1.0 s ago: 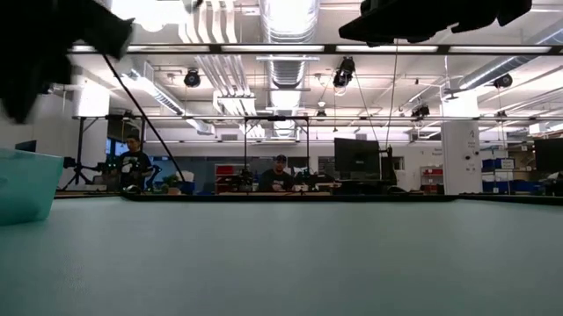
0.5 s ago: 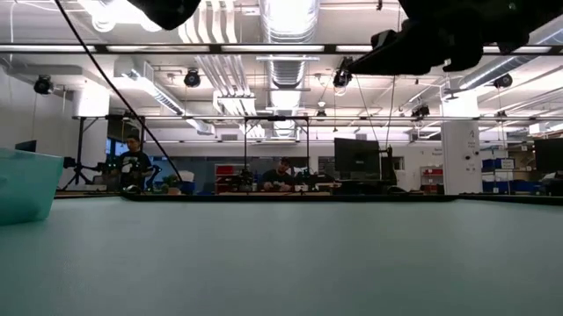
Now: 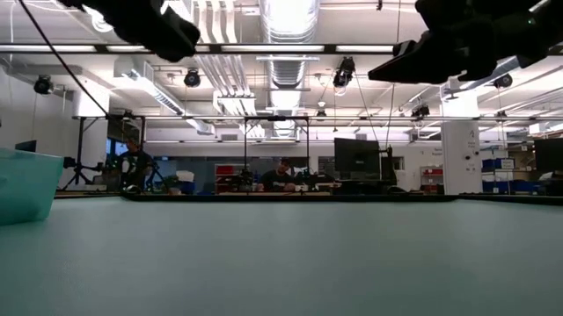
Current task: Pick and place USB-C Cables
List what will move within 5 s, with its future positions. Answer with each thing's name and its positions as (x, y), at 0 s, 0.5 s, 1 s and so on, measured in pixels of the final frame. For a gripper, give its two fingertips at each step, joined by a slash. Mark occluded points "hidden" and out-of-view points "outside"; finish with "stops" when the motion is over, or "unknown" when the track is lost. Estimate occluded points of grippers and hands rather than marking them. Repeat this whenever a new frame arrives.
robot's left gripper: (192, 50)/(192, 50) (159, 65)/(159, 65) (141, 67)/(141, 67) (134, 79)/(134, 79) (135, 77)/(135, 77) (136, 93)/(136, 93) (136, 114)/(136, 114) (132, 142)/(132, 142) (124, 173)/(124, 173) (131, 165)/(131, 165) (135, 161)/(135, 161)
robot's right gripper: (364, 60)/(362, 60) (394, 49)/(391, 50) (421, 44)/(419, 45) (439, 47)/(436, 48) (447, 44)/(445, 45) (441, 53)/(439, 54) stops

